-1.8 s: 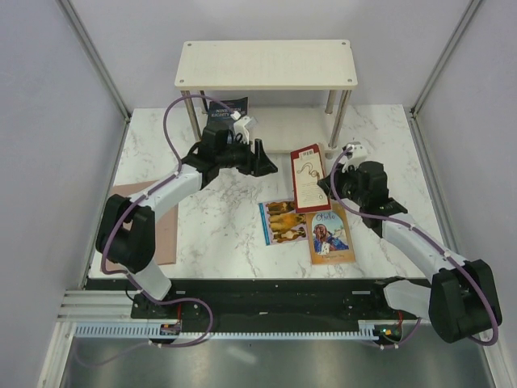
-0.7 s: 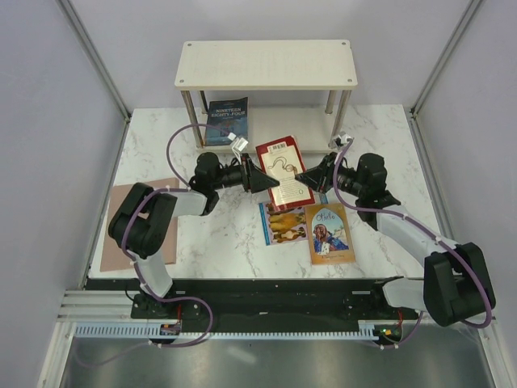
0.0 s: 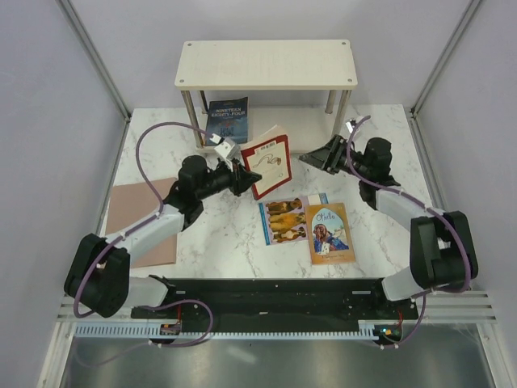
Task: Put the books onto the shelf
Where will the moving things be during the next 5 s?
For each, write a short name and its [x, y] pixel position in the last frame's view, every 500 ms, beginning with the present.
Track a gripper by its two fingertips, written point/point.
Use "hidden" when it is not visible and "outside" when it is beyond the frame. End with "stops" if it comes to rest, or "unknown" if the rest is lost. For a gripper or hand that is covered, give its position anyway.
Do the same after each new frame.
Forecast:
Edward Tulane book: [267, 164] [264, 167] [262, 171] [262, 177] [268, 187] [272, 190] [266, 180] [270, 181] [274, 185] [271, 180] [277, 176]
robot's left gripper: [259, 174]/[261, 175] [249, 190]/[251, 191] [246, 180]/[248, 182] [243, 183]/[245, 185] [255, 190]/[257, 193] [263, 197]/[264, 200] [252, 181]/[254, 183] [254, 181]/[256, 183] [262, 187]/[263, 189] [254, 176]/[266, 196] [237, 167]/[258, 187]
robot's right gripper: [300, 158]/[306, 160] [299, 154]/[297, 160] [293, 170]/[295, 180] [300, 165]/[296, 183] [296, 166]/[292, 185] [295, 166]/[291, 186] [294, 172]/[290, 190] [294, 171]/[290, 190] [291, 173]/[290, 179] [286, 176]/[286, 176] [290, 162]/[290, 162]

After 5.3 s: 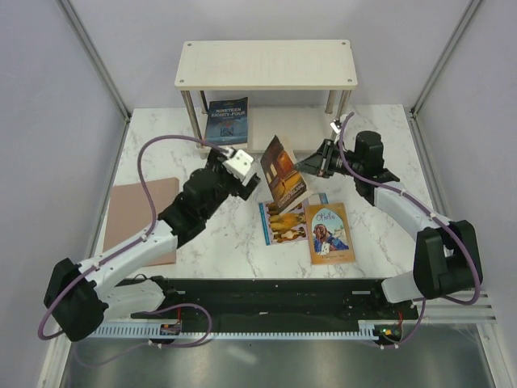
Edward Tulane book: [285, 175] [292, 182] [290, 172] [284, 169] [283, 171] [282, 169] [278, 168] [275, 167] [270, 164] [259, 153] [243, 131]
robot's left gripper: [230, 155]/[255, 173] [239, 162]/[259, 176] [254, 194]/[261, 197] [261, 196]/[266, 199] [273, 179]/[276, 183] [272, 178]/[272, 178] [260, 177]/[260, 177] [259, 177]/[259, 177] [257, 175]/[257, 175] [231, 175]/[232, 176] [210, 162]/[219, 169]
robot's right gripper: [296, 167]/[296, 167] [303, 173]/[303, 173] [304, 169]/[304, 169] [301, 170]/[301, 170] [300, 171]/[300, 171] [301, 170]/[301, 170] [294, 187]/[300, 182] [293, 188]/[294, 186] [288, 185]/[288, 185] [272, 172]/[273, 172] [257, 137]/[257, 137]

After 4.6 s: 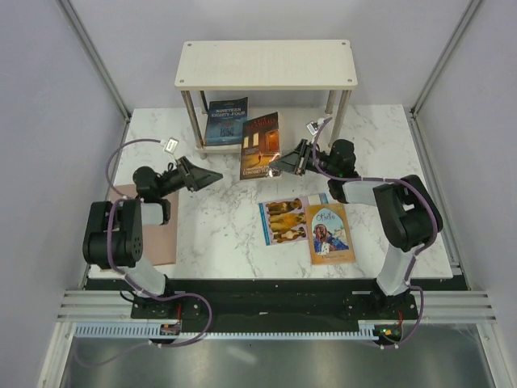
Edward Tulane book: [261, 146] [239, 128] [226, 118] [221, 117] [222, 118] stops
robot's left gripper: [221, 174]/[223, 175] [211, 166]/[221, 172] [216, 181]/[226, 188] [197, 190]/[212, 195] [192, 197]/[208, 199] [192, 198]/[208, 199] [193, 198]/[209, 200] [194, 199]/[210, 200] [194, 199]/[210, 200] [195, 199]/[210, 201] [239, 197]/[253, 203]
robot's right gripper: [271, 164]/[271, 164] [251, 135]/[252, 135] [231, 137]/[231, 138] [229, 129]/[229, 129] [232, 131]/[232, 131] [235, 127]/[237, 129] [235, 126]/[236, 127] [232, 128]/[232, 128] [231, 128]/[237, 132] [240, 130]/[249, 134] [278, 151]/[290, 152]

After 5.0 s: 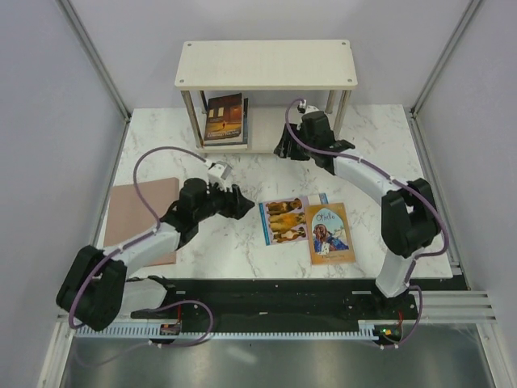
orange Othello book: [330, 234] [330, 234] [330, 234] [329, 234] [325, 233] [320, 230] [316, 224] [302, 205] [290, 193] [280, 187] [271, 182]
robot's left gripper: [239, 197]/[253, 203] [296, 197]/[306, 204] [308, 214]/[309, 214] [314, 222]/[314, 222] [314, 221]/[314, 221] [310, 216]/[310, 216] [307, 214]/[308, 214] [256, 198]/[271, 204] [261, 197]/[271, 202] [276, 200]/[276, 200] [268, 194]/[268, 194]
robot's right gripper: [278, 151]/[291, 152] [332, 197]/[344, 200] [342, 219]/[355, 221] [338, 230]/[351, 232] [331, 230]/[346, 232] [321, 220]/[335, 223] [319, 223]/[322, 224] [306, 207]/[306, 207] [292, 185]/[292, 185] [280, 188]/[280, 188] [284, 188]/[294, 185]

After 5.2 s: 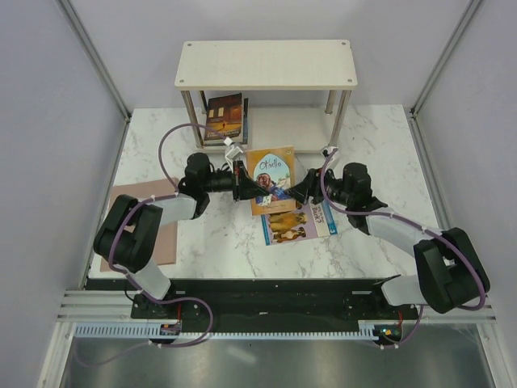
orange Othello book: [271, 180] [273, 181] [273, 172] [257, 150] [242, 128] [232, 115] [229, 113] [226, 112] [226, 114] stops
robot's left gripper: [269, 192]/[269, 192] [271, 193]/[271, 193] [273, 187]/[273, 187] [253, 186]/[261, 192] [213, 196]/[227, 199] [211, 207]/[226, 212] [215, 210]/[229, 216] stops
robot's right gripper: [286, 192]/[296, 188] [286, 201]/[294, 196] [289, 203]/[289, 203] [278, 179]/[278, 179] [258, 157]/[258, 157] [232, 132]/[232, 132] [231, 131]/[231, 131] [233, 134]/[233, 134] [231, 134]/[234, 136] [233, 138]/[236, 141] [235, 140]/[235, 140]

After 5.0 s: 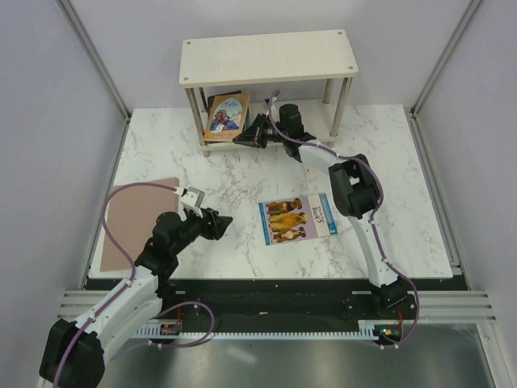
purple dog book: [297, 219] [297, 219] [297, 219] [297, 219] [297, 219] [297, 219] [297, 219] [297, 219] [297, 219] [290, 219] [287, 212]
robot's left gripper: [218, 212]/[231, 217] [219, 211]/[232, 217] [219, 212]/[232, 218] [220, 213]/[233, 219] [221, 214]/[233, 219] [222, 214]/[234, 220] [250, 199]/[250, 199] [275, 187]/[275, 187] [276, 190]/[276, 190] [279, 193]/[279, 193] [271, 197]/[271, 197]
robot's right gripper: [236, 141]/[236, 141] [239, 132]/[239, 132] [242, 134]/[242, 134] [237, 136]/[237, 136] [236, 137]/[241, 141] [243, 147]/[250, 152] [286, 172]/[300, 174] [317, 210]/[331, 216] [317, 241]/[331, 248] [309, 233]/[322, 241] [295, 199]/[306, 208]

